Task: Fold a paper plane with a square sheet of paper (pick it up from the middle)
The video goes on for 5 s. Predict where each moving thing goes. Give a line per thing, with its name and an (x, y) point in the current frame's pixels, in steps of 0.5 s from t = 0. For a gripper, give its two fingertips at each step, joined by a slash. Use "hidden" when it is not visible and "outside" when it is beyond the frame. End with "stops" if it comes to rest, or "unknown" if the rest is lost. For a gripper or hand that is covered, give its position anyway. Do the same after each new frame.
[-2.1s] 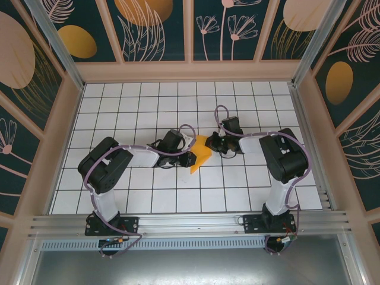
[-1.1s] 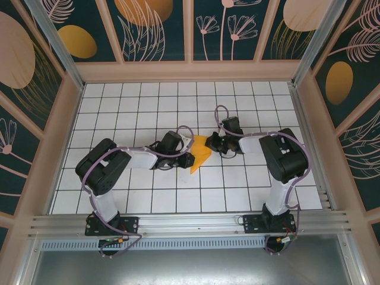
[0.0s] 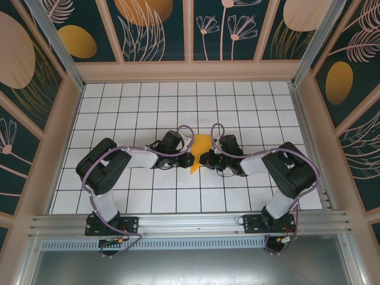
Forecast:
robot's left gripper: (192, 161)/(194, 161) (193, 161)/(194, 161) (193, 161)/(194, 161) (193, 161)/(194, 161) (193, 161)/(194, 161) (193, 161)/(194, 161) (193, 161)/(194, 161) (193, 161)/(194, 161) (184, 154)/(192, 156) (200, 158)/(202, 158) (198, 166)/(199, 166)
robot's right gripper: (199, 161)/(199, 161) (201, 158)/(201, 158) (204, 158)/(204, 158) (206, 151)/(207, 152) (207, 155)/(207, 155) (209, 153)/(209, 153) (208, 150)/(208, 150) (201, 155)/(202, 155) stops

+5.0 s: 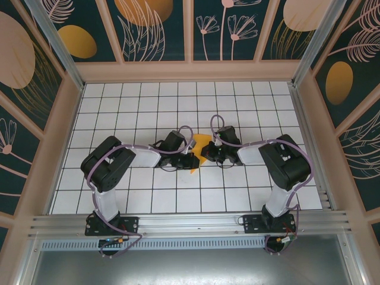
robot's left gripper: (198, 166)/(199, 166) (194, 171)/(196, 171) (187, 176)/(189, 176) (196, 161)/(198, 161) (193, 164)/(195, 164) (193, 164)/(194, 164) (193, 165)/(194, 165) (186, 167)/(188, 168) (189, 157)/(190, 157) (184, 161)/(188, 162) (183, 162)/(194, 164)
robot's right gripper: (201, 154)/(201, 154) (201, 154)/(201, 154) (201, 154)/(201, 154) (201, 154)/(201, 154) (200, 146)/(201, 146) (200, 159)/(200, 159) (211, 151)/(211, 151) (213, 143)/(215, 145) (204, 149)/(210, 153) (194, 145)/(198, 147) (194, 145)/(196, 146)

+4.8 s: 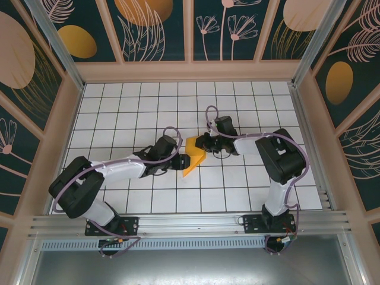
orange folded paper: (194, 153) (194, 153) (195, 153) (195, 153) (195, 153) (197, 153) (199, 154) (201, 155) (203, 156) stops
robot's left gripper: (180, 161)/(189, 161) (187, 161)/(199, 164) (184, 165)/(195, 167) (184, 164)/(192, 166) (186, 165)/(189, 165) (187, 166)/(190, 167) (191, 165)/(194, 165) (193, 166)/(195, 167) (192, 164)/(197, 166) (195, 165)/(199, 166) (200, 168)/(201, 168)
robot's right gripper: (195, 145)/(196, 145) (194, 146)/(195, 146) (194, 144)/(195, 145) (193, 144)/(195, 145) (193, 143)/(196, 145) (200, 133)/(204, 135) (203, 147)/(205, 148) (202, 150)/(203, 150) (203, 157)/(203, 157) stops

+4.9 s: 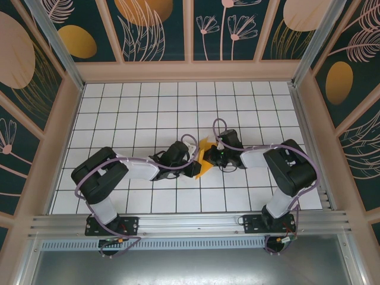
robot's left gripper: (199, 168)/(201, 168) (200, 169)/(201, 169) (205, 165)/(206, 165) (200, 162)/(201, 162) (190, 164)/(190, 164) (193, 165)/(194, 165) (198, 166)/(199, 166) (194, 163)/(200, 166) (192, 165)/(197, 167) (195, 165)/(198, 166) (197, 164)/(200, 166)
robot's right gripper: (204, 158)/(204, 158) (209, 153)/(210, 153) (212, 156)/(212, 156) (215, 160)/(216, 160) (202, 155)/(202, 156) (205, 155)/(205, 155) (204, 153)/(204, 154) (209, 154)/(211, 155) (208, 158)/(210, 159) stops

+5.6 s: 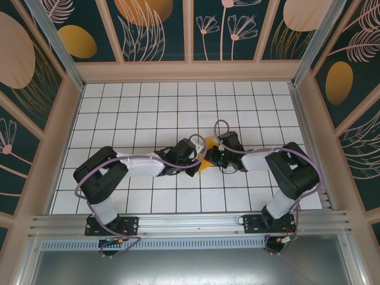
robot's right gripper: (205, 157)/(206, 158) (201, 155)/(202, 155) (212, 152)/(213, 153) (211, 152)/(212, 152) (208, 154)/(209, 154) stops

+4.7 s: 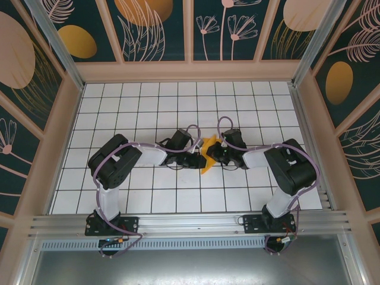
robot's left gripper: (204, 166)/(206, 166) (200, 165)/(202, 165) (202, 165)/(204, 165) (204, 165)/(205, 165) (204, 168)/(204, 168) (202, 170)/(203, 170) (194, 174)/(196, 173) (201, 160)/(205, 158) (203, 162)/(204, 161) stops

